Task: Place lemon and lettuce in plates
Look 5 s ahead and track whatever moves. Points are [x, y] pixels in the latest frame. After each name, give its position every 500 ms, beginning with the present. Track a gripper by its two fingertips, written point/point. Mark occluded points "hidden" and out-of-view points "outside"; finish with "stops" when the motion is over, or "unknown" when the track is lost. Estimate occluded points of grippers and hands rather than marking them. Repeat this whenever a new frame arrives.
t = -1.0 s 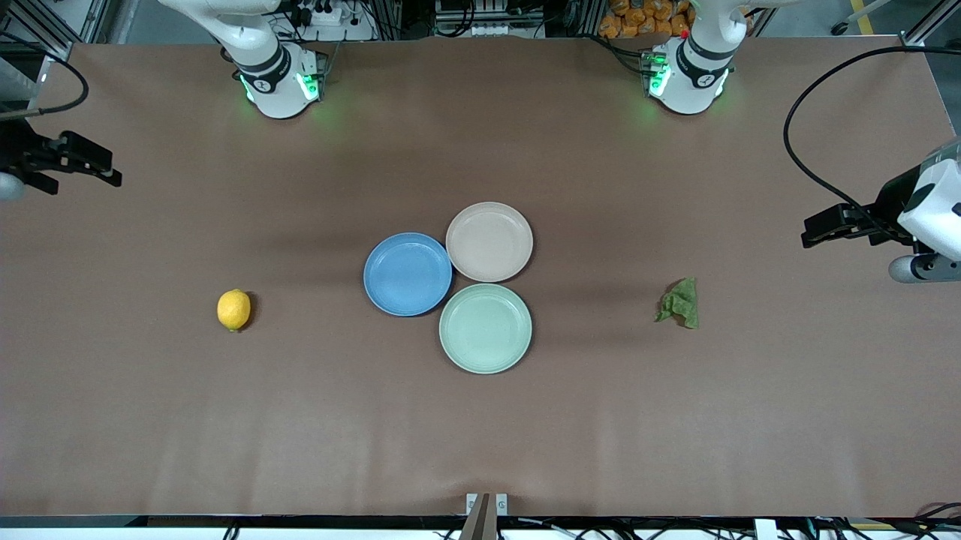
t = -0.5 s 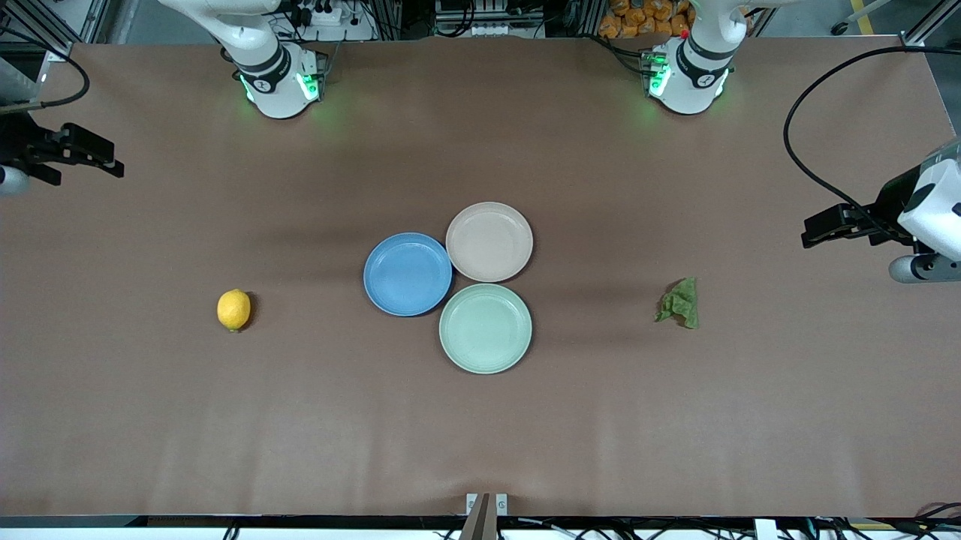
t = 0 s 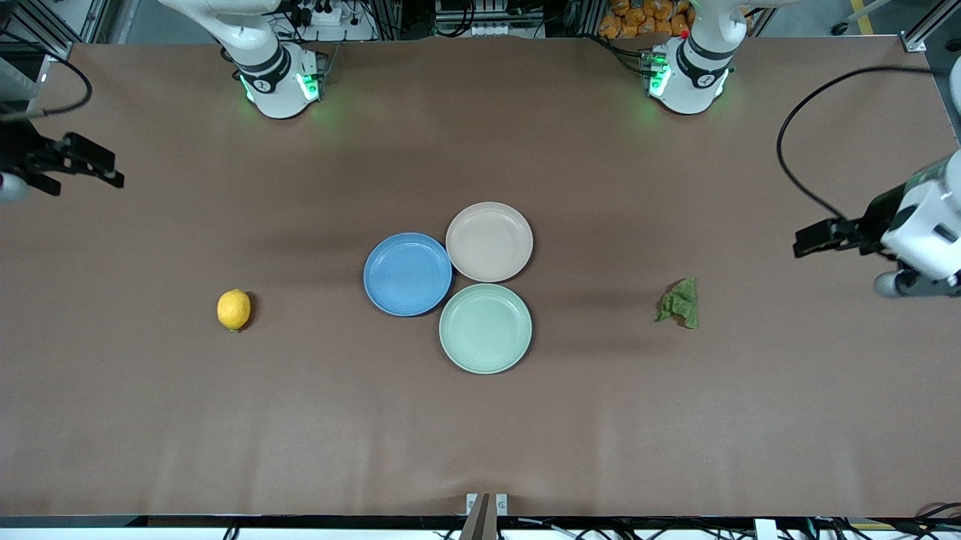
green lettuce leaf: [680, 303] [680, 303] [680, 303] [680, 303] [680, 303] [679, 303] [677, 303] [676, 303] [661, 298] [599, 271] [516, 236]
robot's left gripper: [797, 254]/[856, 250] [713, 310]/[761, 310] [671, 327]/[712, 327] [667, 321]/[707, 321] [662, 318]/[701, 318] [668, 318]/[689, 317] [676, 318]/[677, 318] [676, 320]/[677, 320] [676, 313]/[676, 313] [604, 282]/[605, 282] [523, 244]/[524, 244]
robot's right gripper: [65, 191]/[122, 184] [119, 243]/[169, 237] [150, 278]/[195, 273] [175, 302]/[217, 298] [182, 322]/[223, 318] [193, 331]/[232, 327] [201, 332]/[233, 328] [196, 331]/[229, 328] [201, 326]/[233, 324] [212, 319]/[243, 322] [226, 310]/[258, 314]

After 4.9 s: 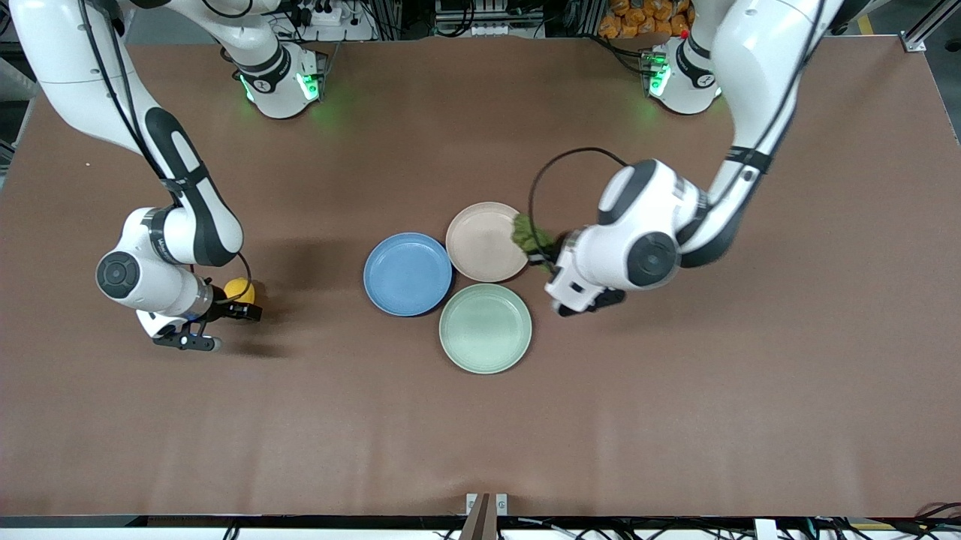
yellow lemon: [239, 295] [240, 297] [235, 295] [228, 302] [302, 305] [399, 278] [420, 268] stops
green lettuce leaf: [530, 239] [483, 231] [483, 234] [483, 234] hidden [488, 233] stops
robot's left gripper: [542, 251]/[543, 250] [493, 240]/[493, 240] [490, 242]/[491, 242] [488, 241]/[488, 241] [484, 242]/[493, 239] [486, 263]/[521, 253] [545, 277]/[589, 265] [638, 288]/[686, 272] [720, 291]/[772, 277] [770, 272]/[825, 256] [823, 268]/[880, 254]
robot's right gripper: [225, 313]/[257, 316] [229, 306]/[259, 307] [230, 303]/[253, 303] [211, 313]/[237, 313] [290, 314]/[316, 317] [385, 283]/[410, 288] [409, 269]/[433, 273] [398, 272]/[432, 277] [338, 270]/[382, 280] [237, 259]/[289, 269] [157, 244]/[215, 250]

